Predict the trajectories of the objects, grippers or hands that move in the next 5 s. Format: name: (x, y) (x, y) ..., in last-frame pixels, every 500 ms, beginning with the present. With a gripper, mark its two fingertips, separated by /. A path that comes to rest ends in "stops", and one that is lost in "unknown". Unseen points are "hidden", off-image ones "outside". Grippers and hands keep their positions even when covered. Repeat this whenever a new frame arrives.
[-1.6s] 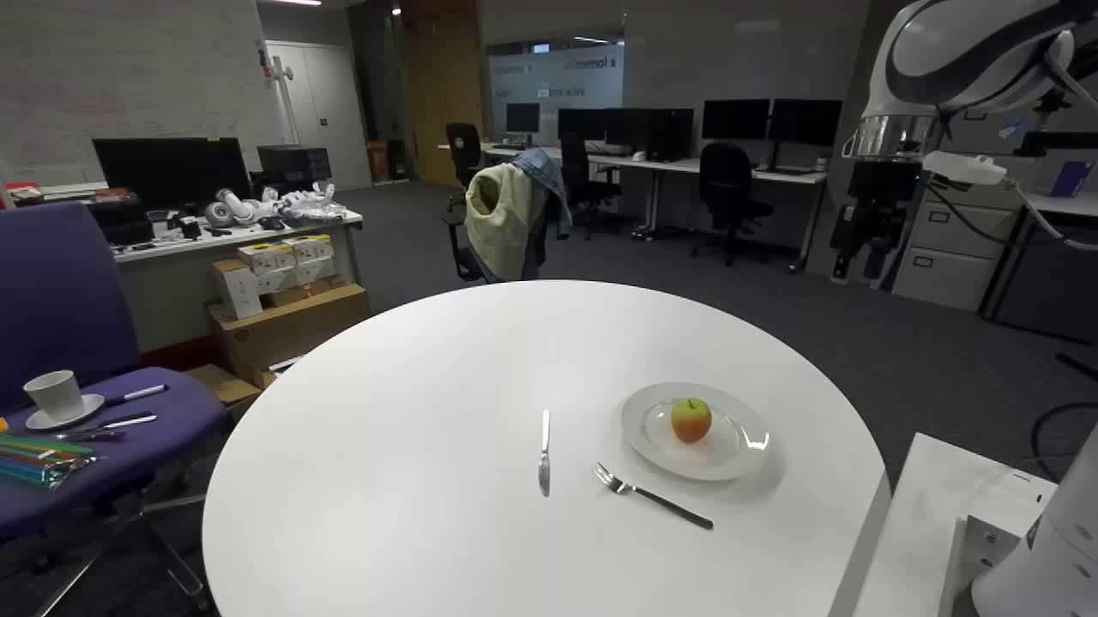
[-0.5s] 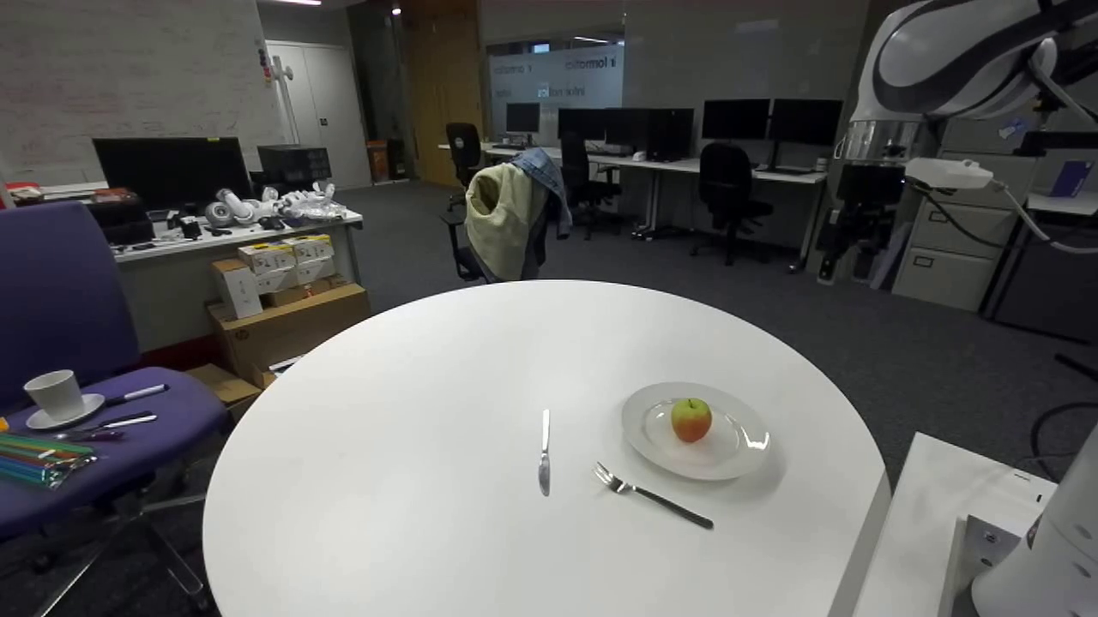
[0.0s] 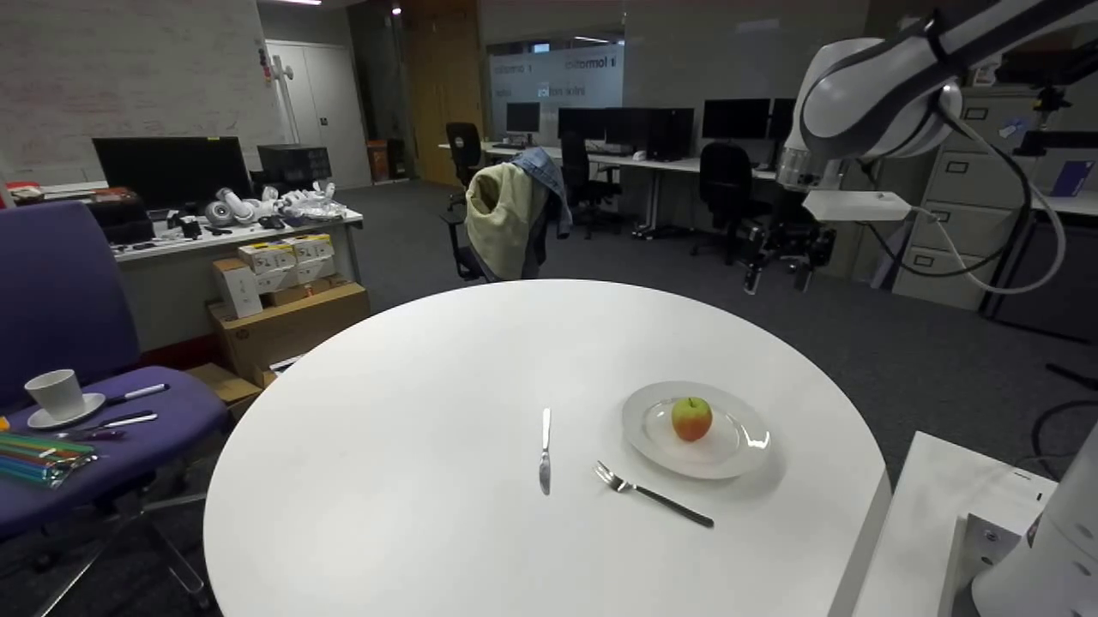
gripper: (796, 291)/(751, 293) (773, 299)/(727, 300) (771, 303)/(726, 304) (722, 310)/(677, 309) (647, 334)/(601, 327) (627, 344)/(581, 335) (623, 355)/(577, 346) (594, 390)/(546, 383) (578, 410)/(527, 407) (573, 425)/(524, 421) (580, 428)/(532, 428)

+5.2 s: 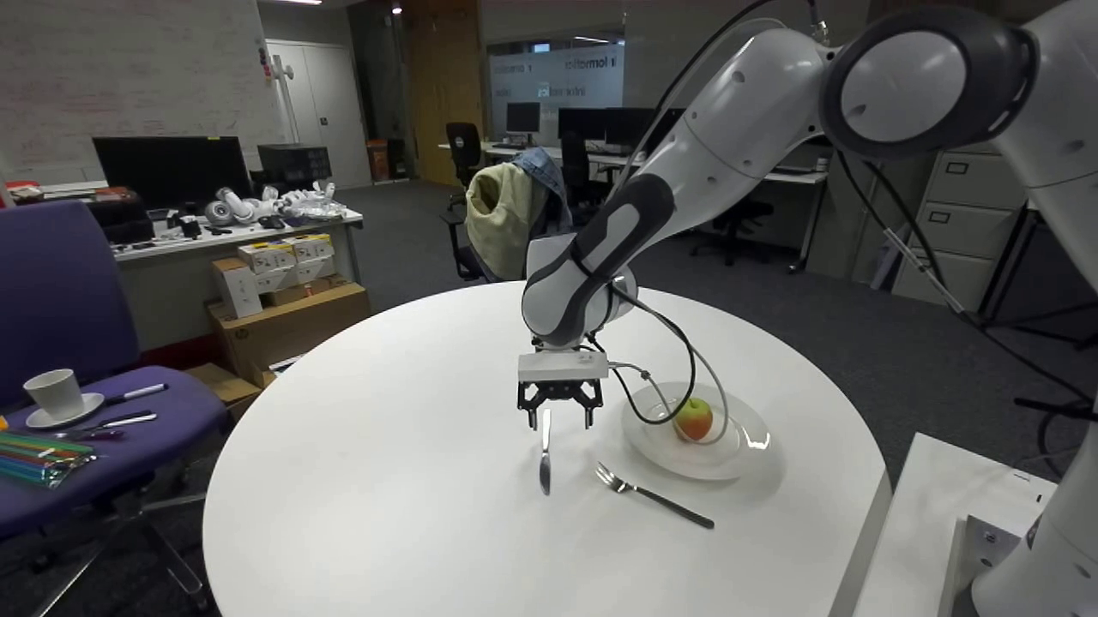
gripper: (585, 426)/(538, 428) (586, 425)/(539, 430) (583, 422)/(536, 427) (581, 423)/(535, 427) (574, 422)/(528, 426) (557, 422)/(532, 423) (557, 420)/(533, 421) (552, 420)/(536, 420) stops

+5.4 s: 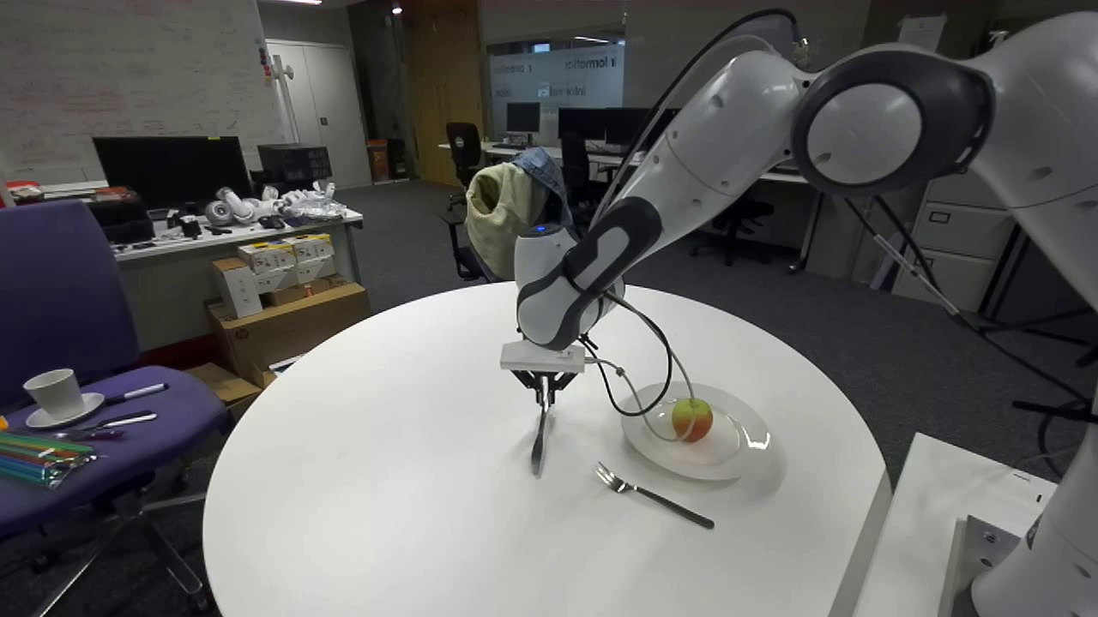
silver table knife: (540, 430) (542, 414) (546, 396) (563, 380) (582, 368) (604, 349) (613, 369) (619, 390) stops
gripper: (549, 403)/(543, 402) (553, 388)/(547, 387) (564, 373)/(559, 372) (587, 363)/(582, 361) (616, 357)/(611, 355) (639, 347)/(637, 343) (654, 345)/(652, 341) (657, 346)/(648, 336) (608, 368)/(576, 342) (573, 381)/(527, 358) (609, 380)/(560, 369)

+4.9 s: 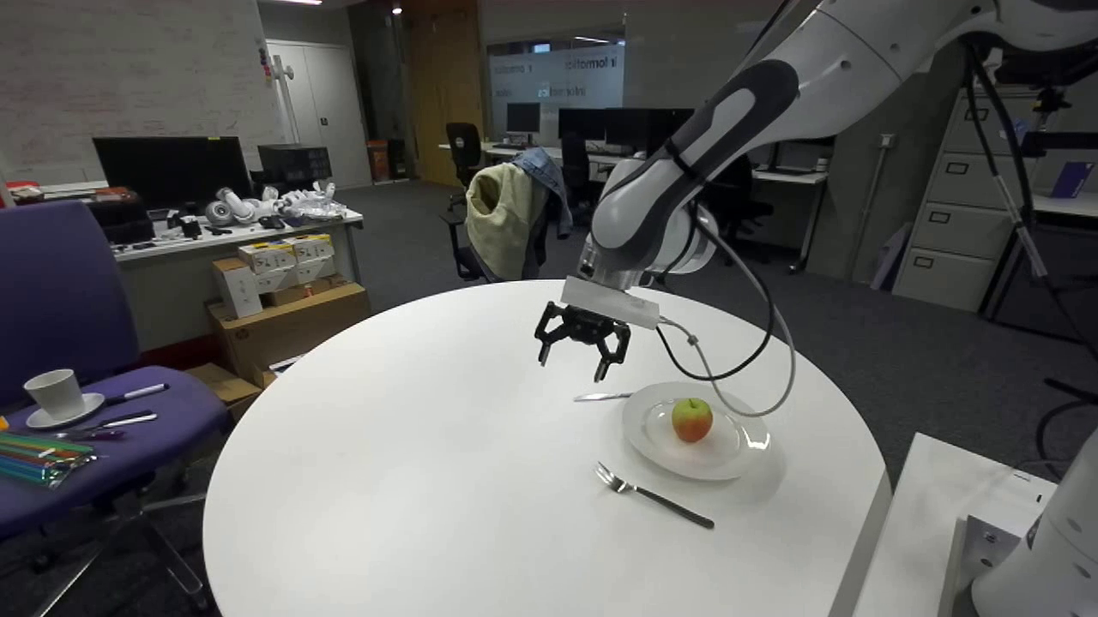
gripper: (594, 379)/(544, 365) (652, 377)/(606, 378) (677, 357)/(640, 375) (681, 358)/(645, 379) (699, 342)/(664, 366) (677, 352)/(643, 370) (667, 356)/(640, 372) (668, 349)/(643, 368) (668, 348)/(643, 367) (662, 343)/(641, 365) (640, 343)/(623, 365)

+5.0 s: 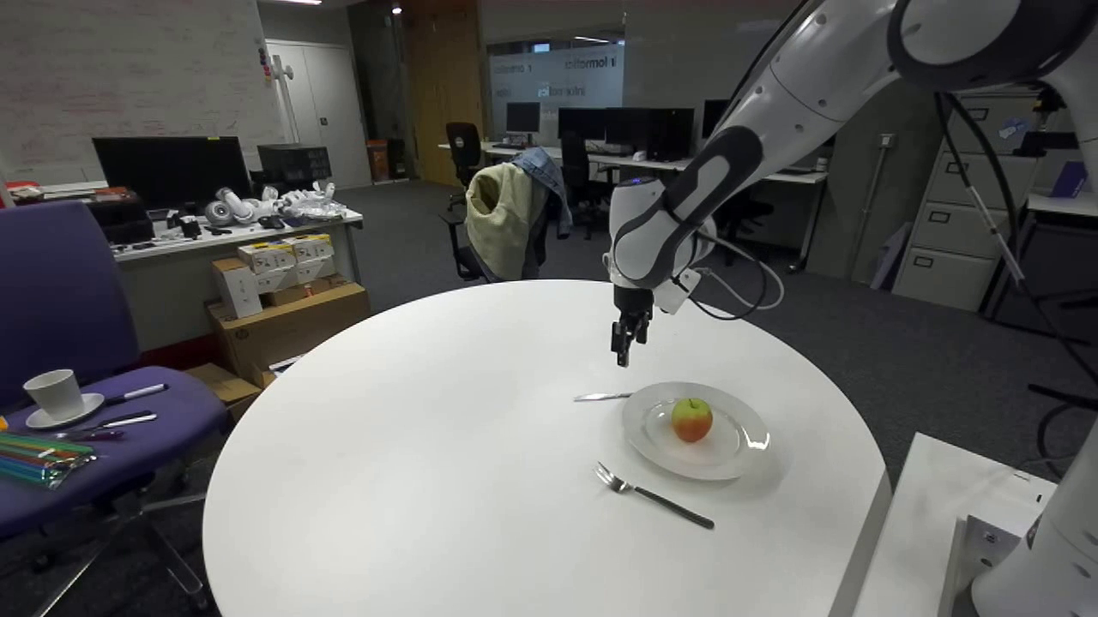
gripper: (640, 343)/(623, 365) (626, 370)/(618, 391) (630, 376)/(627, 398) (631, 375)/(628, 397) (627, 373)/(622, 395) (619, 383)/(613, 406) stops

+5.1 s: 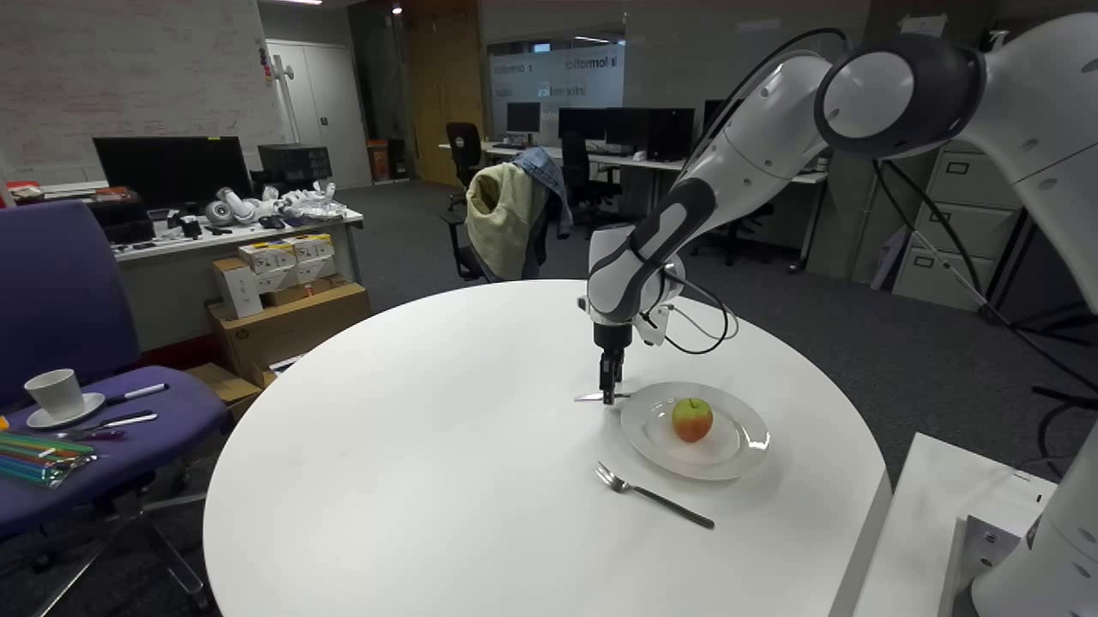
silver table knife: (616, 396) (616, 396) (616, 396) (616, 396) (616, 396) (616, 396) (624, 390) (634, 384) (642, 378) (647, 373) (654, 372)
gripper: (617, 381)/(610, 403) (629, 367)/(620, 387) (623, 364)/(613, 384) (600, 373)/(591, 393) (598, 382)/(591, 402) (600, 383)/(593, 403) (606, 389)/(603, 401) (617, 387)/(615, 395) (641, 373)/(637, 386) (647, 368)/(640, 384) (648, 375)/(646, 379)

